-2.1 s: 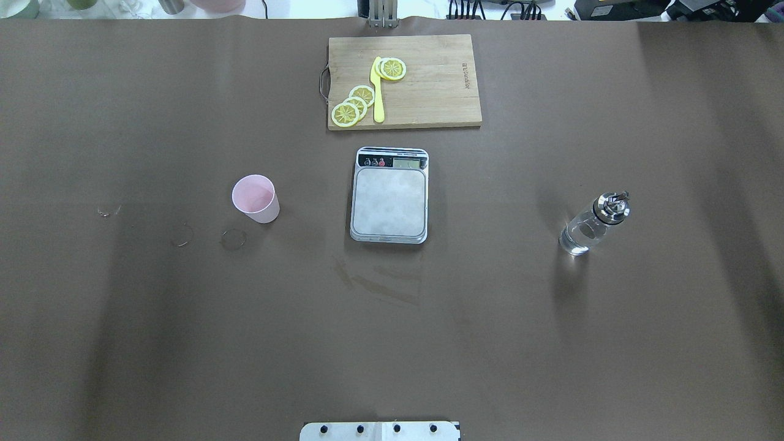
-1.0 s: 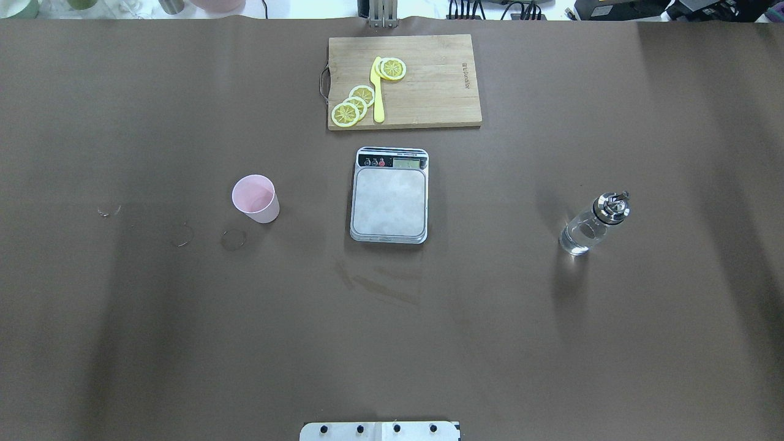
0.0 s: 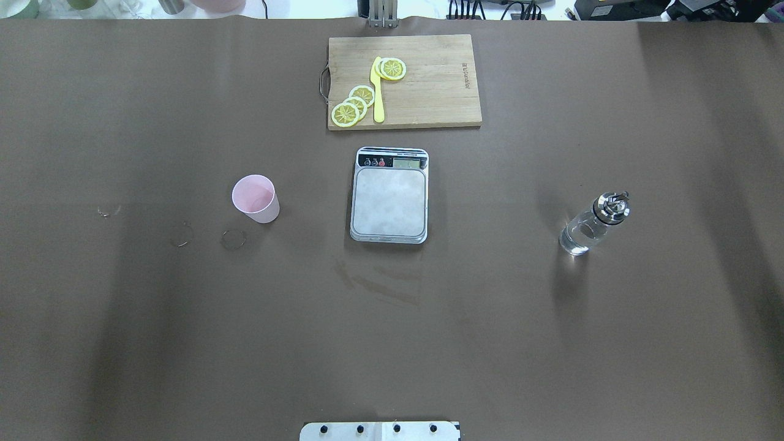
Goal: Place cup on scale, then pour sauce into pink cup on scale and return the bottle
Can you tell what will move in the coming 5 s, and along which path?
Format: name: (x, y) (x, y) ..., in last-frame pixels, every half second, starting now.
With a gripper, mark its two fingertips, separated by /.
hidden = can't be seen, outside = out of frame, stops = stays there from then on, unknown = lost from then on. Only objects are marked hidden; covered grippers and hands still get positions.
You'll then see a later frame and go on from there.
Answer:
pink plastic cup: (256, 198) (256, 198) (256, 198) (256, 198) (256, 198) (256, 198) (256, 198) (256, 197) (256, 195) (292, 172) (356, 159)
robot's left gripper: outside outside outside/(36, 141) (152, 176)/(201, 165) (209, 181)/(255, 171) (211, 188)/(255, 179) (218, 201)/(257, 194) (225, 205)/(244, 202) (238, 198)/(239, 198) (266, 169)/(267, 169) (332, 166)/(334, 165)

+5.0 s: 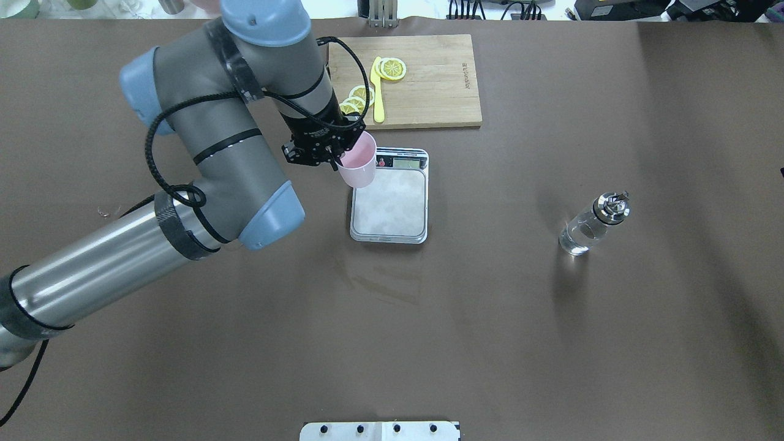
pink plastic cup: (356, 159) (382, 183) stops
robot's left gripper: (332, 166)/(334, 165) (361, 190)/(362, 190) (367, 192)/(369, 191) (345, 186)/(383, 169) (284, 168)/(332, 150) (262, 170)/(311, 152) (252, 171)/(301, 154) (247, 173)/(295, 157) stops
robot's right gripper: outside (768, 176)/outside (759, 179)/outside (757, 177)/outside (734, 202)/outside (704, 242)/(754, 243) (641, 269)/(693, 268) (617, 270)/(669, 265) (596, 266)/(644, 255) (585, 265)/(631, 253) (587, 257)/(633, 245)

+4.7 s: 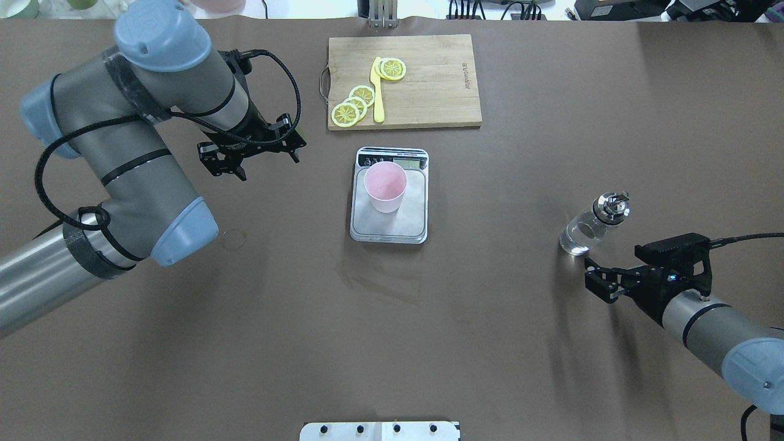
clear glass sauce bottle with metal spout: (594, 224) (594, 224) (594, 224) (594, 224) (594, 224) (593, 224) (590, 222) (587, 205) (586, 183) (567, 148) (550, 129)
robot's left gripper: (246, 174)/(294, 159) (245, 174)/(293, 159) (245, 175)/(293, 159) (244, 174)/(292, 159) (245, 174)/(292, 159) (244, 174)/(292, 159) (244, 174)/(291, 159) (244, 174)/(292, 159) (245, 174)/(293, 159) (242, 167)/(290, 152) (202, 145)/(251, 133)
robot's right gripper: (586, 261)/(632, 250) (583, 254)/(629, 243) (574, 245)/(619, 234) (571, 241)/(617, 229) (570, 236)/(616, 225) (567, 228)/(612, 217) (566, 222)/(598, 215) (566, 205)/(598, 199) (557, 186)/(588, 175) (538, 157)/(567, 139) (536, 135)/(567, 115)

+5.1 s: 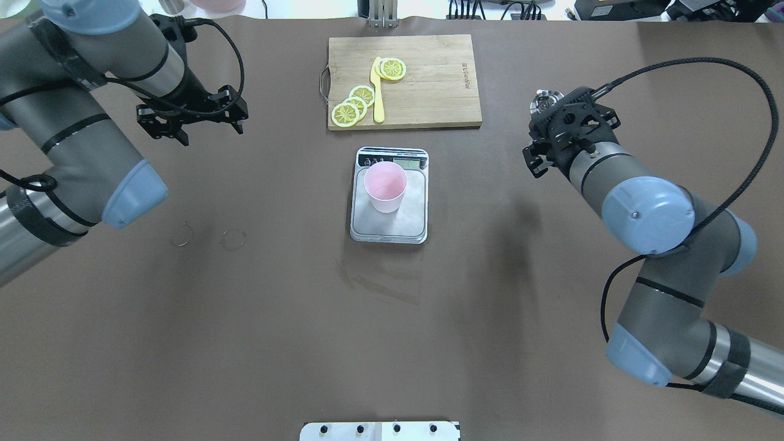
clear glass sauce bottle with metal spout: (546, 126) (524, 141) (511, 152) (499, 159) (484, 157) (477, 145) (473, 134) (472, 125) (472, 127) (473, 130) (474, 133)
robot's left gripper: (188, 140)/(238, 130) (136, 127)/(187, 122) (119, 126)/(170, 123) (103, 121)/(155, 119) (98, 121)/(150, 120) (96, 121)/(147, 120) (95, 122)/(145, 120) (92, 123)/(142, 121) stops
robot's right gripper: (532, 135)/(564, 113) (513, 147)/(542, 124) (508, 159)/(530, 133) (495, 167)/(511, 142) (480, 162)/(492, 137) (473, 151)/(482, 126) (469, 138)/(475, 113) (472, 128)/(475, 103) (474, 131)/(476, 107) (472, 135)/(474, 112) (467, 140)/(474, 116)

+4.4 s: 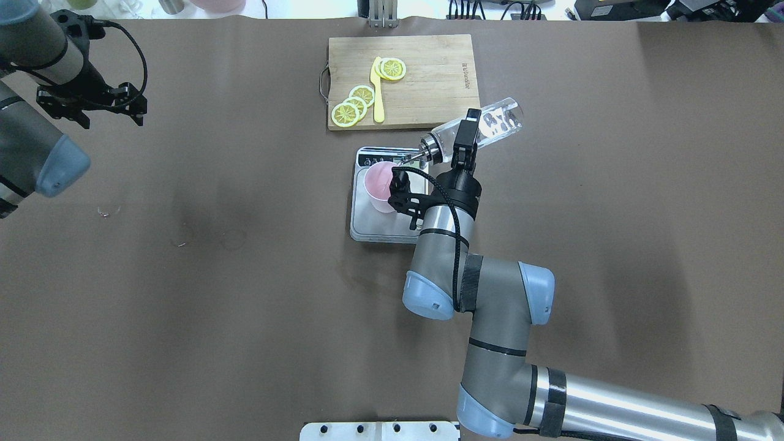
clear glass sauce bottle with metal spout: (473, 130) (474, 133) (475, 136) (503, 136) (573, 138) (643, 146) (630, 146) (615, 145) stops
robot's left gripper: (89, 123)/(139, 121) (89, 123)/(138, 121) (89, 123)/(139, 121) (91, 120)/(141, 118) (97, 114)/(147, 112) stops
robot's right gripper: (472, 134)/(474, 111) (468, 138)/(474, 115) (460, 148)/(477, 125) (494, 143)/(522, 120) (561, 148)/(595, 130) (626, 153)/(661, 142) (607, 149)/(638, 147) (588, 147)/(619, 146) (594, 143)/(625, 138) stops

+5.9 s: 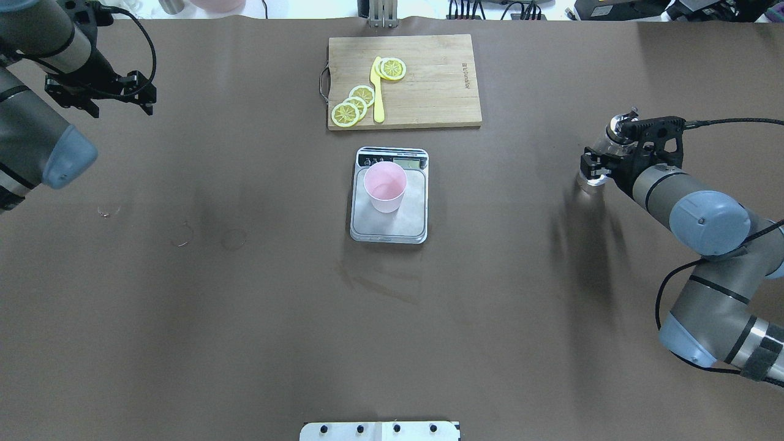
robot's left gripper: (99, 112)/(148, 111) (99, 113)/(149, 111) (99, 113)/(148, 112) (98, 113)/(148, 112) (98, 113)/(148, 112) (99, 112)/(149, 111) (84, 99)/(135, 97) outside/(42, 72) outside outside outside
robot's right gripper: (587, 151)/(618, 146) (587, 153)/(619, 148) (586, 157)/(631, 151) (605, 176)/(651, 170) (643, 198)/(693, 190) (686, 174)/(740, 165) (740, 151)/outside outside outside stops

